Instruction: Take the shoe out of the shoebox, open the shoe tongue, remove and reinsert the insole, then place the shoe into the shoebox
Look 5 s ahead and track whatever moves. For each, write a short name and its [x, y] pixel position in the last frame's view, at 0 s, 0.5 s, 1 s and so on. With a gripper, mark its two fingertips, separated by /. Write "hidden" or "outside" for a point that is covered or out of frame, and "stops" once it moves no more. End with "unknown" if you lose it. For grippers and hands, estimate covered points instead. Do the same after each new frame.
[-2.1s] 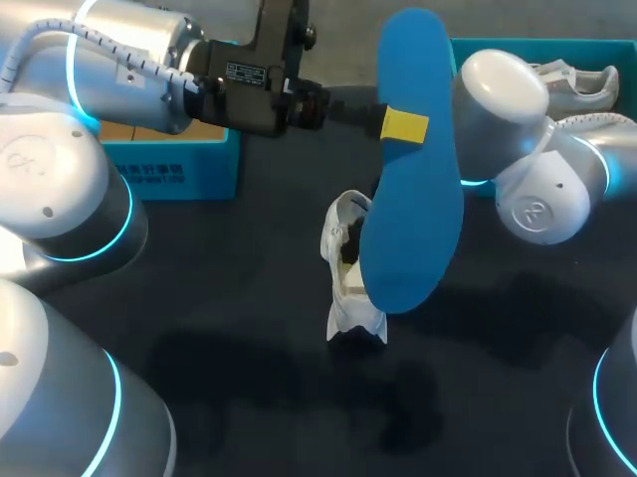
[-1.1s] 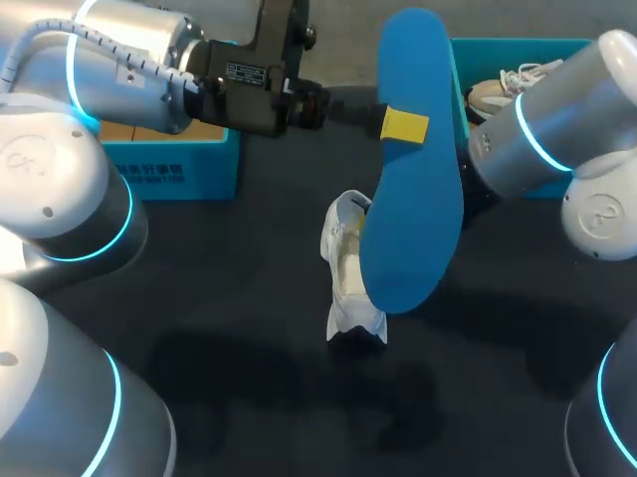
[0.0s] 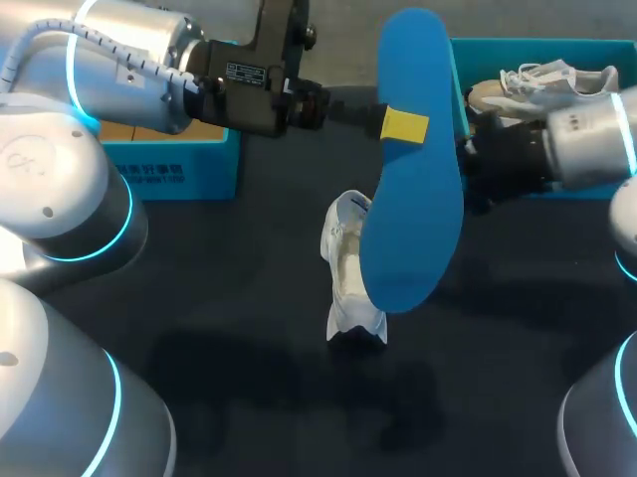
blue and black insole: [413, 169] [413, 169] [413, 169] [391, 184] [364, 169] [362, 164] [360, 161] [350, 174] [348, 167] [366, 164] [387, 169]
robot's left gripper: [426, 128]/[426, 128] [426, 128]/[426, 128] [426, 128]/[426, 128] [406, 168]/[406, 170] [371, 168]/[370, 171] [374, 161]/[373, 165] [368, 161]/[367, 164] [351, 182]/[350, 185] [356, 180]/[356, 183] [375, 177]/[374, 179] [402, 179]/[401, 181]
robot's right gripper: [387, 176]/[409, 208] [415, 139]/[416, 177] [415, 134]/[417, 172] [415, 133]/[417, 172] [415, 133]/[417, 172] [415, 132]/[417, 171] [415, 133]/[417, 172] [415, 133]/[417, 172] [416, 131]/[417, 172] [411, 128]/[409, 169] [398, 136]/[397, 156]

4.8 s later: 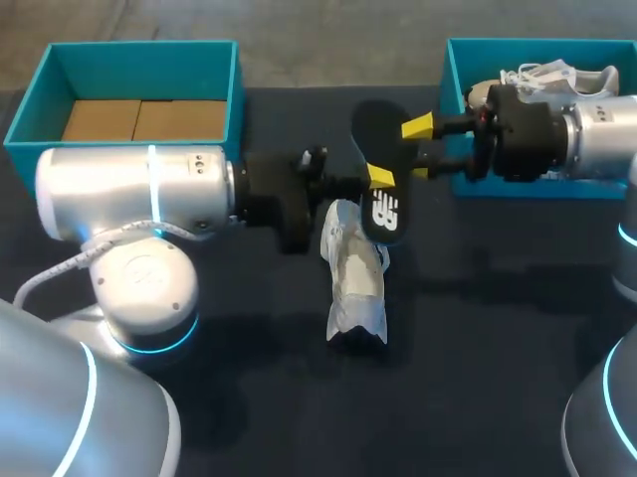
blue and black insole: [383, 169] [393, 169] [392, 165] [393, 170] [390, 175] [385, 183] [380, 190] stops
robot's left gripper: [393, 180]/[392, 182] [405, 180]/[404, 181] [400, 182]/[399, 184] [389, 166]/[373, 199] [367, 135]/[337, 187] [355, 116]/[310, 160] [357, 103]/[299, 136] [373, 95]/[306, 114] [389, 101]/[320, 108] [396, 104]/[327, 106] [403, 102]/[333, 108]
robot's right gripper: [402, 134]/[400, 161] [397, 137]/[396, 153] [394, 145]/[394, 147] [394, 149]/[394, 151] [390, 155]/[390, 157] [386, 162]/[387, 164] [381, 170]/[381, 172] stops

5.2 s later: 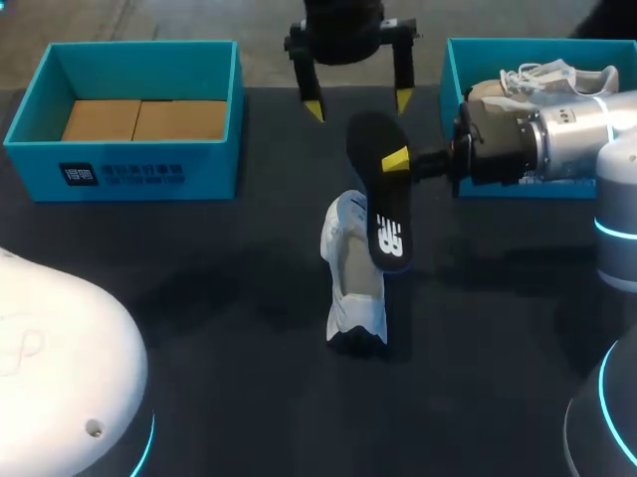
blue and black insole: [383, 189] [388, 183] [391, 182] [393, 181] [394, 179] [396, 177] [398, 174] [399, 174] [398, 177] [396, 178] [393, 179]
robot's left gripper: [395, 107]/[327, 116] [373, 117]/[310, 133] [359, 118]/[308, 140] [350, 122]/[317, 150] [349, 123]/[335, 158] [347, 125]/[336, 160] [357, 120]/[349, 158] [372, 120]/[365, 152] [376, 137]/[369, 160] [378, 140]/[370, 162] [391, 138]/[384, 157]
robot's right gripper: [382, 167]/[383, 169] [388, 162]/[388, 164] [391, 162]/[391, 163] [394, 160]/[395, 162] [396, 159]/[396, 161] [397, 155]/[397, 157] [401, 151]/[401, 153] [402, 152]/[402, 154] [402, 153]/[402, 155] [397, 155]/[396, 156] [394, 157]/[393, 159]

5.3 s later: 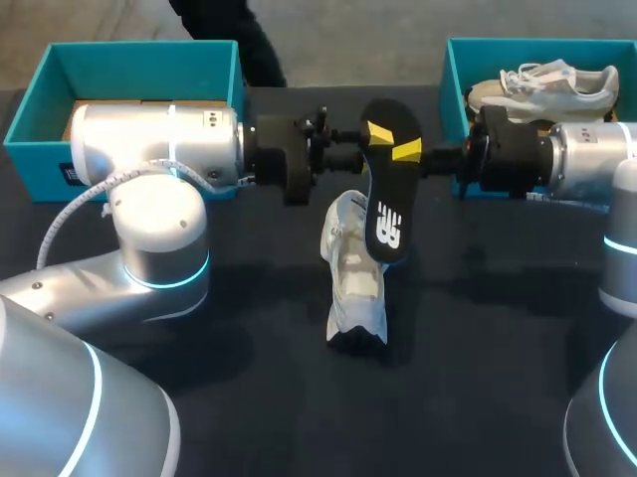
robot's right gripper: [392, 156]/[392, 158] [392, 157]/[392, 159] [394, 153]/[393, 165] [412, 151]/[411, 194] [429, 161]/[430, 205] [431, 162]/[432, 206] [449, 178]/[457, 220] [481, 207]/[498, 246] [482, 239]/[503, 277] [461, 245]/[483, 281] [458, 244]/[480, 280]

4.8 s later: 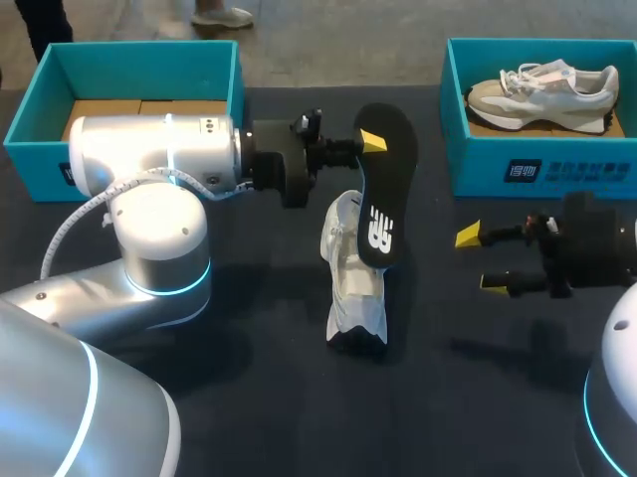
blue and black insole: [386, 183] [387, 185] [380, 200] [360, 223] [345, 242] [341, 257] stops
robot's left gripper: [384, 146]/[384, 149] [385, 146]/[384, 149] [380, 166]/[380, 170] [360, 201]/[360, 205] [349, 227]/[348, 231] [347, 247]/[346, 251] stops
robot's right gripper: [458, 243]/[480, 280] [457, 243]/[479, 280] [457, 243]/[479, 279] [457, 243]/[480, 280] [457, 243]/[479, 280] [457, 243]/[479, 280] [458, 243]/[481, 279] [428, 261]/[462, 289] [401, 269]/[440, 293] [388, 276]/[428, 300] [389, 279]/[430, 300]

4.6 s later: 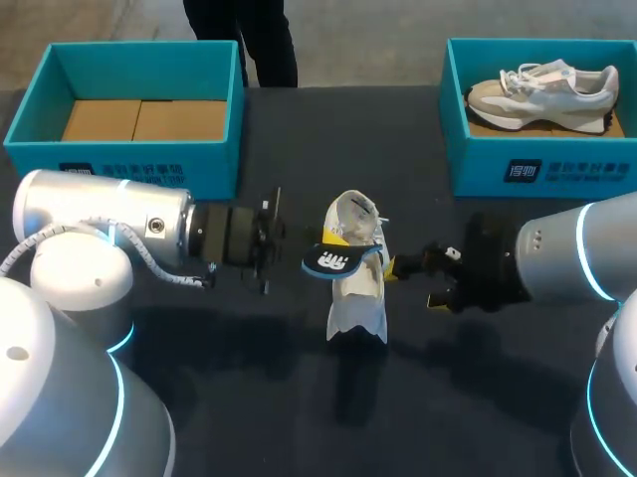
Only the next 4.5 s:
robot's left gripper: [347, 247]/[347, 251] [347, 247]/[347, 251] [347, 247]/[347, 251] [344, 250]/[343, 254] [347, 257]/[347, 261] [338, 263]/[337, 267] [337, 263]/[336, 267] [336, 263]/[335, 267] [335, 264]/[334, 268] [338, 257]/[338, 261]
robot's right gripper: [387, 276]/[427, 300] [394, 280]/[435, 301] [403, 280]/[446, 302] stops

